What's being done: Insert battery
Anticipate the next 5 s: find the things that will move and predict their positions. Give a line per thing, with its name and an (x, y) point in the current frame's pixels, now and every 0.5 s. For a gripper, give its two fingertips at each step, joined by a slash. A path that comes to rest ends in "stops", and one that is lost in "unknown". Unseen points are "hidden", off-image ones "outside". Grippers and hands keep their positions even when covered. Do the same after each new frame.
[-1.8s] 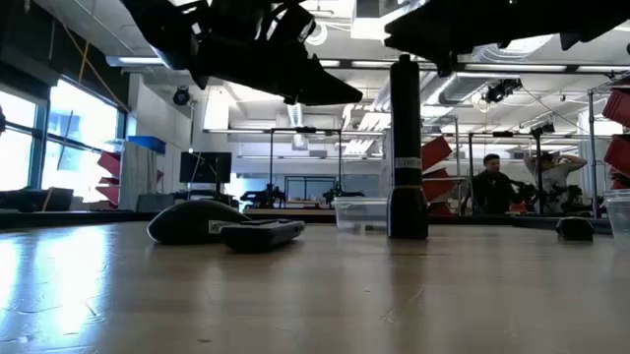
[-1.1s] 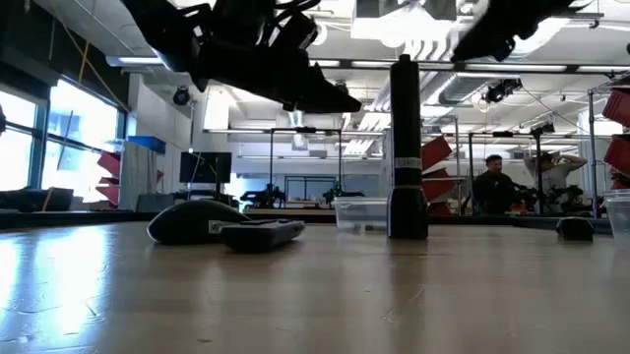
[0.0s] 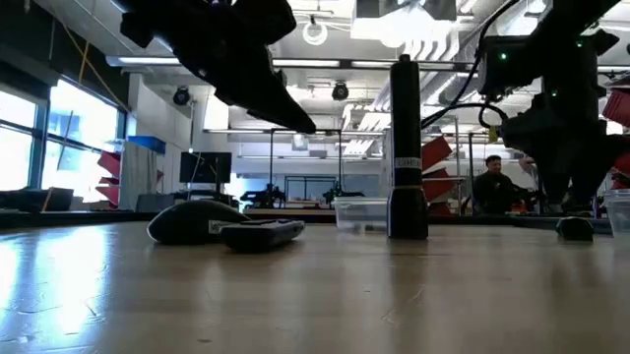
black flashlight end cap: (575, 229) (575, 229) (575, 229) (583, 229) (592, 230) (600, 230) (602, 230) (564, 193) (504, 129) (444, 63) (416, 52)
left gripper: (315, 129)/(312, 132) (294, 145)/(290, 148) (295, 145)/(291, 148) (299, 140)/(295, 143) (303, 135)/(299, 138) (305, 133)/(301, 136) (305, 133)/(301, 136) (312, 143)/(308, 147) (333, 135)/(328, 141) (361, 111)/(356, 119) (368, 105)/(361, 114)
right gripper: (554, 205)/(580, 206) (565, 232)/(597, 225) (559, 236)/(586, 232) (571, 237)/(593, 233) (583, 238)/(601, 234) (595, 239)/(607, 235) (597, 239)/(608, 235) (560, 203)/(570, 199) (501, 137)/(509, 136) (441, 67)/(448, 70) (413, 55)/(420, 59)

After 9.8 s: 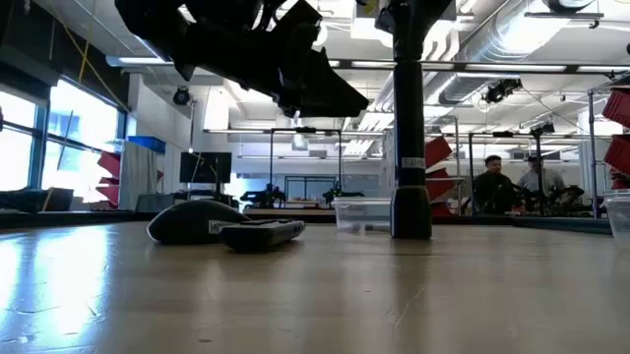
black flashlight body: (409, 150) (410, 150) (410, 150) (414, 150) (423, 150) stops
black flashlight end cap: (408, 53) (408, 54) (408, 55) (411, 56) (419, 59) stops
left gripper: (369, 102)/(362, 112) (370, 99)/(363, 108) (371, 96)/(364, 104) (384, 98)/(377, 104) (415, 107)/(409, 110) (417, 102)/(411, 106) stops
right gripper: (405, 56)/(412, 59) (404, 56)/(412, 59) (404, 56)/(412, 58) (402, 58)/(414, 57) (400, 62)/(417, 53) (407, 63)/(422, 56) (412, 64)/(426, 58) (410, 67)/(428, 59) (411, 67)/(429, 59) (415, 64)/(428, 59) (416, 62)/(429, 57)

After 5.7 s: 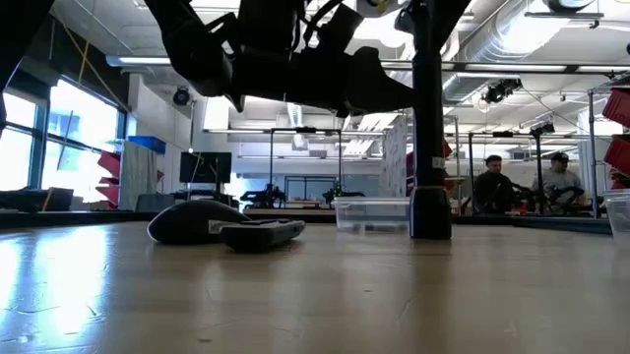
left gripper: (421, 97)/(415, 101) (422, 92)/(416, 96) (424, 84)/(416, 89) (425, 77)/(416, 82) (428, 73)/(416, 84) (433, 88)/(417, 98) (446, 111)/(424, 117) (446, 117)/(425, 121) (443, 119)/(427, 122) (443, 119)/(429, 122) (449, 114)/(433, 118)
right gripper: (419, 59)/(431, 55) (420, 59)/(432, 55) (422, 59)/(432, 55) (423, 59)/(433, 55) (423, 59)/(433, 55) (421, 58)/(430, 54) (419, 57)/(429, 53) (414, 63)/(428, 59) (407, 67)/(430, 63) (406, 64)/(432, 63) (399, 57)/(434, 53)

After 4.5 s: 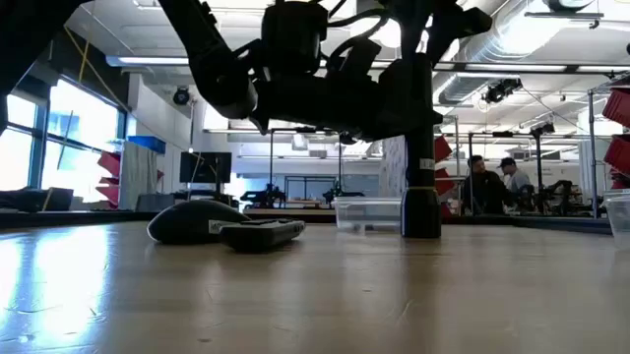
black flashlight end cap: (418, 61) (423, 55) stops
left gripper: (443, 119)/(428, 122) (449, 114)/(433, 118) stops
right gripper: (407, 65)/(432, 64) (399, 57)/(434, 53) (403, 55)/(439, 46) (408, 54)/(444, 38) (413, 53)/(444, 39) (416, 52)/(442, 44) (418, 52)/(444, 44) (420, 58)/(445, 54) (420, 60)/(445, 56) (420, 64)/(445, 61) (421, 68)/(453, 66)

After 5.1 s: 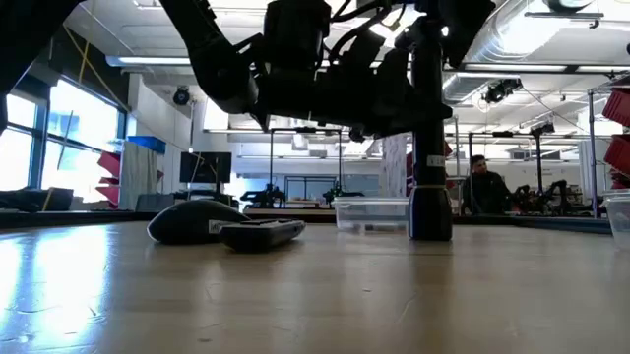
right gripper: (421, 69)/(455, 67) (419, 60)/(455, 52) (408, 56)/(443, 45) (410, 55)/(443, 44) (412, 59)/(444, 49) (415, 62)/(442, 56) (415, 62)/(440, 57) (414, 62)/(437, 57) (413, 62)/(428, 57) (415, 61)/(428, 57) (423, 65)/(436, 61)

